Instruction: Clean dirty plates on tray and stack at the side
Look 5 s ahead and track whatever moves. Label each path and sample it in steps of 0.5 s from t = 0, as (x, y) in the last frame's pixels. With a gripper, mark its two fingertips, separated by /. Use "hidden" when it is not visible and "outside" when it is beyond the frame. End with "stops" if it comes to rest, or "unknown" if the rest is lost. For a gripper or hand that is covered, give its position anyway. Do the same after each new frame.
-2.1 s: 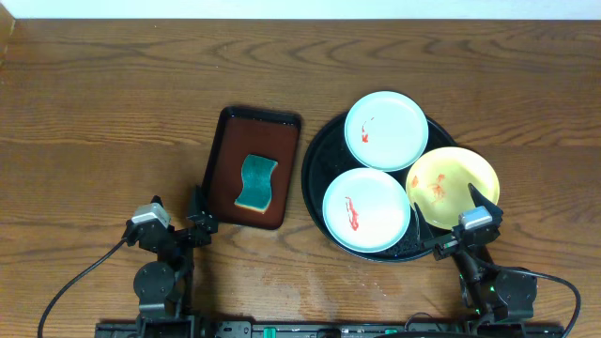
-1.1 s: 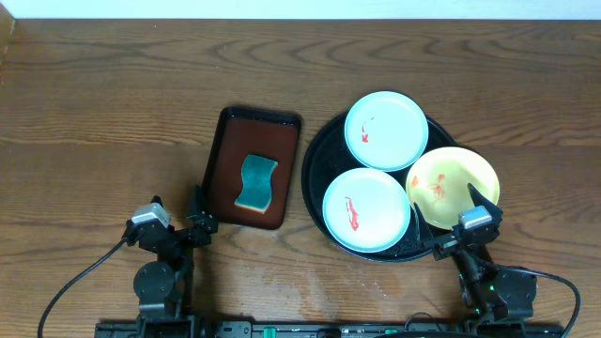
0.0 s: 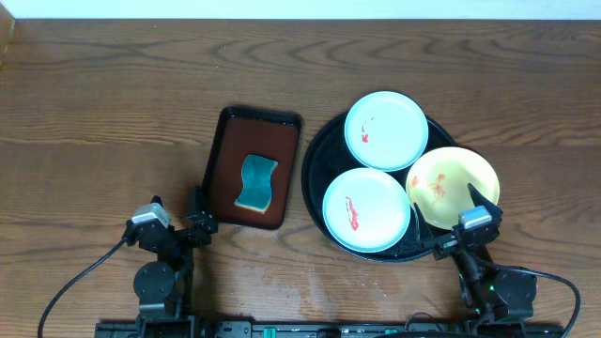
robot's left gripper: (159, 197)/(196, 187) (170, 188)/(208, 185) (177, 153)/(218, 150) (204, 164)/(239, 155) (242, 175)/(268, 176) (260, 176)/(262, 176) (244, 183)/(271, 184) (257, 183)/(266, 183) (246, 179)/(270, 178) (250, 180)/(266, 180) (256, 183)/(258, 183)
robot's right gripper: (416, 203)/(466, 186) (409, 206)/(458, 182) (423, 204)/(475, 179) (406, 181)/(449, 160) (397, 179)/(430, 171) (398, 185)/(427, 179) (398, 186)/(427, 181) (398, 186)/(428, 180) (398, 186)/(428, 180) (395, 186)/(431, 180) (410, 197)/(435, 201)

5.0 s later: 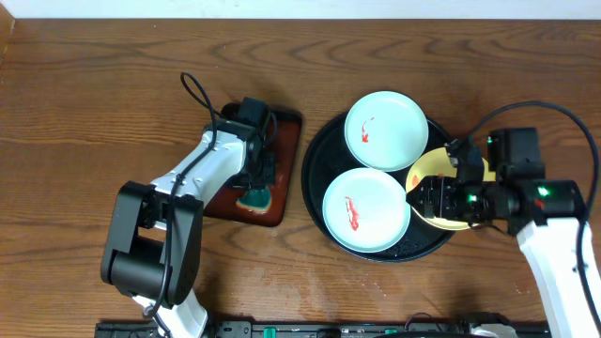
green and yellow sponge: (256, 188) (257, 179) (274, 172) (318, 191) (362, 209) (340, 203) (368, 202) (350, 199) (343, 198) (363, 206) (351, 208)
light blue plate: (386, 131) (386, 131) (386, 130) (387, 130) (388, 130) (393, 131) stops
yellow plate: (453, 188) (453, 188) (453, 188) (453, 188) (453, 189) (453, 194) stops
robot's left gripper: (256, 183)/(258, 183) (253, 162)/(255, 162) (270, 162)/(273, 162) (328, 171)/(331, 171) (367, 203)/(369, 203) (331, 192)/(334, 192) (378, 195)/(380, 195) (352, 201)/(354, 201) (338, 183)/(341, 184) (378, 203)/(380, 204) (354, 207)/(356, 208)
robot's right gripper: (410, 197)/(435, 201) (409, 209)/(425, 212) (400, 223)/(406, 224) (403, 215)/(403, 215) stops

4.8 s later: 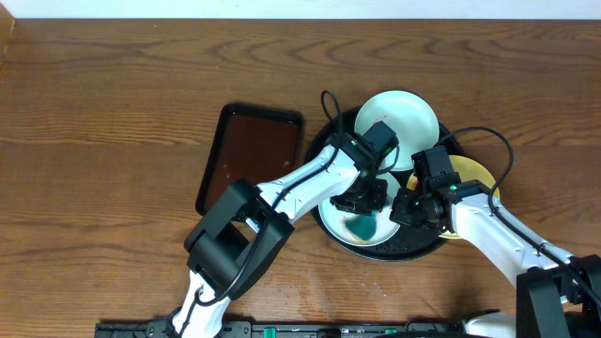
green and yellow sponge: (363, 216) (333, 196) (278, 156) (250, 164) (255, 170) stops
light blue plate: (361, 205) (361, 205) (362, 205) (374, 183) (375, 182) (368, 173) stops
robot's left gripper: (368, 212)/(370, 212) (332, 185)/(335, 185) (274, 142)/(277, 142) (245, 153)/(247, 153) (243, 156)/(257, 154) (228, 150)/(261, 145) stops
robot's right gripper: (401, 215)/(401, 215) (401, 215)/(401, 215) (401, 212)/(401, 212) (417, 180)/(417, 180) (411, 173)/(411, 173) (400, 169)/(400, 169) stops

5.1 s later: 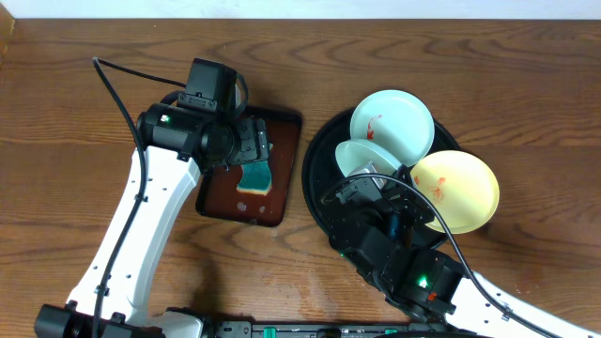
light blue plate: (371, 170) (383, 160) (505, 147) (545, 167) (531, 174) stops
yellow plate: (453, 192) (453, 192) (453, 192) (453, 192) (453, 192) (453, 192) (453, 192) (441, 190) (383, 200) (371, 209) (371, 209)
robot's left gripper: (224, 150)/(265, 144) (224, 150)/(265, 144) (224, 150)/(265, 144) (224, 150)/(265, 144) (224, 150)/(265, 144) (224, 150)/(265, 144) (224, 150)/(265, 144) (224, 150)/(265, 144) (224, 150)/(265, 144) (224, 154)/(264, 147) (245, 182)/(265, 179)
robot's right gripper: (403, 168)/(403, 168) (427, 152)/(427, 152) (574, 173)/(574, 173) (569, 204)/(569, 204) (545, 169)/(562, 190) (507, 184)/(528, 197) (493, 207)/(493, 207) (479, 202)/(479, 202) (412, 215)/(414, 215) (414, 185)/(432, 186) (417, 190)/(435, 190)

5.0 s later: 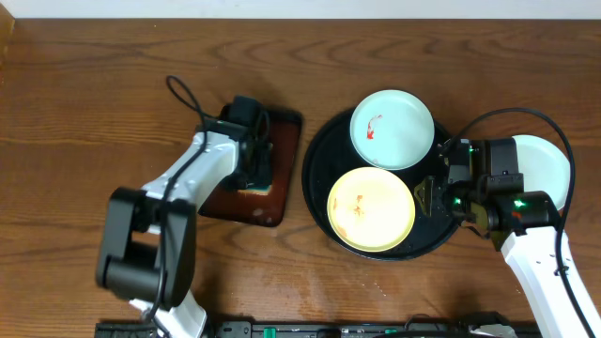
green and yellow sponge: (256, 171) (258, 177) (256, 177) (252, 179) (254, 184) (253, 186) (254, 175) (299, 177) (343, 198) (367, 209) (350, 203)
robot's left gripper: (245, 182)/(265, 179) (248, 190)/(265, 189) (246, 168)/(271, 167) (250, 179)/(254, 179) (240, 173)/(269, 172) (253, 178)/(256, 178) (257, 161)/(259, 161) (285, 156)/(287, 156) (354, 182)/(357, 182) (376, 201)/(378, 201) (344, 193)/(347, 194)
robot's right gripper: (417, 190)/(435, 190) (418, 191)/(434, 191) (417, 196)/(436, 196) (426, 199)/(443, 200) (423, 200)/(438, 202) (423, 200)/(438, 202) (424, 191)/(439, 193) (424, 196)/(435, 197) (411, 209)/(411, 209) stops

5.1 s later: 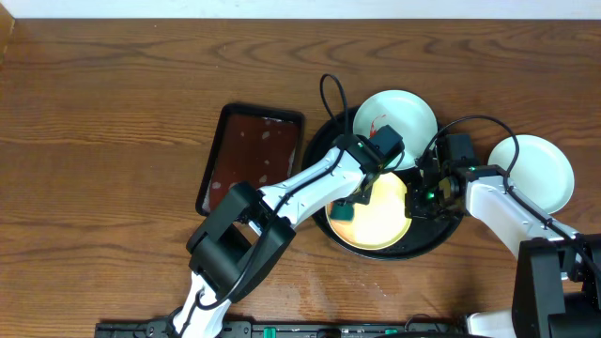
green and yellow sponge: (346, 202) (349, 205) (355, 212) (345, 201) (343, 198) (344, 201) (347, 203) (344, 201) (312, 188) (281, 175) (262, 167)
robot's left gripper: (339, 190)/(341, 191) (364, 191)/(367, 191) (380, 209)/(382, 209) (334, 182)/(337, 183) (335, 189)/(337, 189) (349, 185)/(351, 186) (390, 202)/(392, 202) (336, 186)/(339, 187) (329, 178)/(331, 179) (278, 144)/(280, 145) (247, 157)/(259, 157)
robot's right gripper: (408, 209)/(408, 209) (407, 209)/(407, 209) (408, 208)/(408, 208) (405, 210)/(405, 210) (405, 207)/(405, 207) (405, 208)/(405, 208) (406, 208)/(406, 208) (406, 208)/(406, 208) (405, 208)/(405, 208) (406, 205)/(406, 205) (425, 192)/(425, 192)

